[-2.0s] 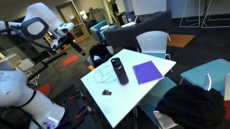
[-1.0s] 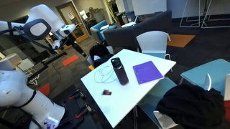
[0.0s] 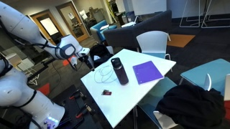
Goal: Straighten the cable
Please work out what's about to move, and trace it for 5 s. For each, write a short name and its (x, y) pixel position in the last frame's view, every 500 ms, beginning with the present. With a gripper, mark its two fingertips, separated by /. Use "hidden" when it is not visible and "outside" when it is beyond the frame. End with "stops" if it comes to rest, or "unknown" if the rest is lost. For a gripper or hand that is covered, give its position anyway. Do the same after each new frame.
thin white cable: (105, 74) (105, 74) (105, 74) (105, 74) (105, 74) (105, 74) (105, 74) (105, 74) (106, 73) (106, 72) (108, 70)
gripper: (94, 70)/(91, 66) (95, 71)/(92, 67) (96, 68)/(94, 62) (102, 68)/(102, 61) (101, 72)/(101, 65) (100, 74)/(101, 67) (101, 73)/(102, 67) (102, 74)/(103, 69) (102, 72)/(102, 71) (101, 67)/(101, 67) (103, 54)/(103, 53)

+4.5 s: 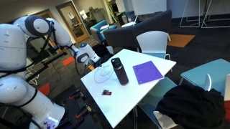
thin white cable: (106, 72) (108, 70) (110, 68) (111, 67) (114, 66) (117, 66) (119, 66) (123, 68) stops
gripper: (101, 66)/(101, 66) (104, 53)/(104, 53) (112, 49)/(112, 49) (116, 45)/(116, 45) (133, 36)/(133, 36) (145, 36)/(145, 36) (146, 38)/(147, 32) (140, 41)/(143, 33) (128, 41)/(131, 34) (115, 47)/(116, 41) (104, 55)/(104, 50)

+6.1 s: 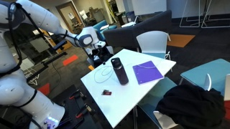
thin white cable: (124, 69) (124, 69) (124, 69) (124, 69) (124, 69) (124, 69) (124, 69) (124, 69) (123, 69) (121, 69) (119, 69)
gripper: (105, 64)/(102, 61) (112, 69)/(108, 66) (113, 70)/(109, 67) (114, 71)/(109, 69) (116, 71)/(111, 69) (118, 71)/(113, 70) (117, 70)/(114, 69) (116, 69)/(115, 69) (112, 71)/(111, 71) (103, 72)/(103, 71) (95, 70)/(94, 70)

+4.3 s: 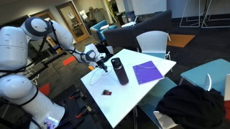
thin white cable: (123, 69) (120, 69) (119, 69) (118, 69) (117, 69) (116, 68) (116, 68) (116, 68) (117, 69) stops
gripper: (107, 72)/(107, 71) (98, 71)/(98, 71) (93, 71)/(92, 71) (92, 72)/(91, 71) (87, 71)/(86, 71) (83, 71)/(83, 71) (82, 71)/(82, 70) (82, 70)/(81, 69) (87, 70)/(82, 66) (92, 67)/(86, 64) (92, 66)/(86, 63)

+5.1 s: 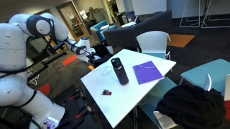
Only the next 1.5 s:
gripper: (92, 65)/(86, 63) (92, 63)/(86, 61) (92, 61)/(86, 60) (92, 60)/(87, 59)

